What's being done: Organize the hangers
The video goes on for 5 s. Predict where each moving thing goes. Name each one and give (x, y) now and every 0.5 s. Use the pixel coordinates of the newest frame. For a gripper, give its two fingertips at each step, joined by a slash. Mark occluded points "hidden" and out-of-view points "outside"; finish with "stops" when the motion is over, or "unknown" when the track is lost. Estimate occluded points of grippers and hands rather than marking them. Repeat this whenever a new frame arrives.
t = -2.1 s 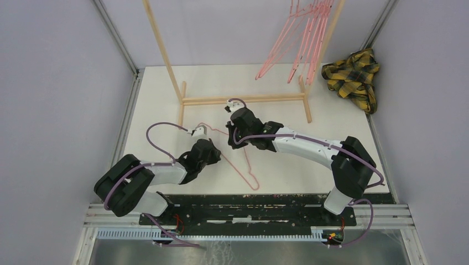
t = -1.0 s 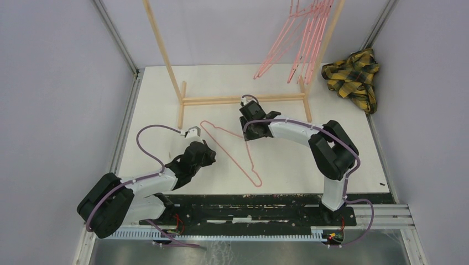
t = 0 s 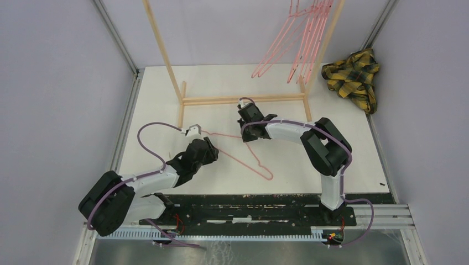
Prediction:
robot's left gripper: (211, 152)/(218, 150) (215, 145)/(225, 142) (222, 136)/(233, 134) (219, 135)/(233, 133) (210, 141)/(225, 140) (208, 146)/(223, 144) (206, 143)/(222, 143) (206, 139)/(223, 140) (212, 137)/(230, 132) (217, 151)/(230, 139) (224, 149)/(236, 136)

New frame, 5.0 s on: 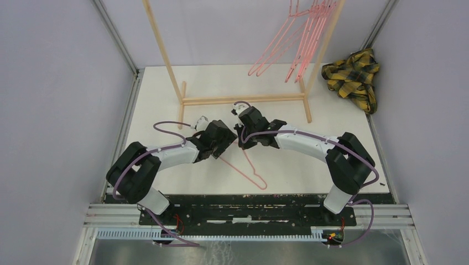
pink wire hanger: (232, 155) (232, 155) (232, 155) (232, 155) (232, 155) (228, 159) (227, 160) (230, 153) (232, 146) (237, 141) (246, 135)
robot's left gripper: (224, 149)/(236, 136) (224, 147)/(236, 134) (219, 140)/(231, 128) (220, 146)/(229, 136) (220, 145)/(228, 137) (221, 145)/(221, 145) (222, 142)/(222, 142) (224, 130)/(224, 130) (225, 126)/(225, 126) (224, 123)/(224, 123) (213, 120)/(226, 105)
robot's right gripper: (239, 145)/(239, 145) (244, 146)/(247, 145) (251, 148)/(255, 146) (254, 153)/(258, 152) (257, 158)/(260, 157) (260, 161)/(263, 159) (255, 164)/(260, 162) (244, 170)/(250, 168) (235, 167)/(241, 165) (234, 167)/(234, 167) (256, 158)/(256, 158)

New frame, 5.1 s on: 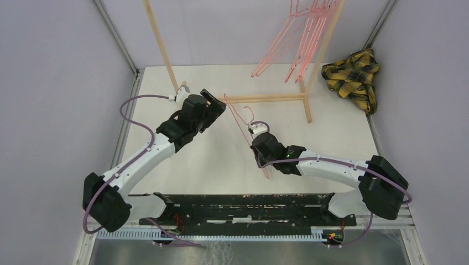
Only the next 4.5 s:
pink wire hanger: (248, 134) (219, 89) (204, 42) (228, 23) (242, 16) (253, 13) (259, 20) (258, 22) (256, 24) (255, 28)
robot's left gripper: (210, 119)/(224, 105) (188, 148)/(205, 136) (187, 148)/(204, 138) (187, 149)/(204, 138) (186, 151)/(203, 141) (186, 153)/(203, 143) (185, 153)/(203, 144) (188, 154)/(206, 147) (190, 152)/(208, 145) (195, 148)/(214, 144)
robot's right gripper: (256, 157)/(256, 157) (232, 118)/(232, 118) (213, 74)/(213, 74) (229, 48)/(229, 48) (242, 39)/(242, 39) (246, 41)/(248, 41) (243, 68)/(263, 66) (249, 93)/(269, 87) (254, 99)/(274, 93) (269, 138)/(288, 132)

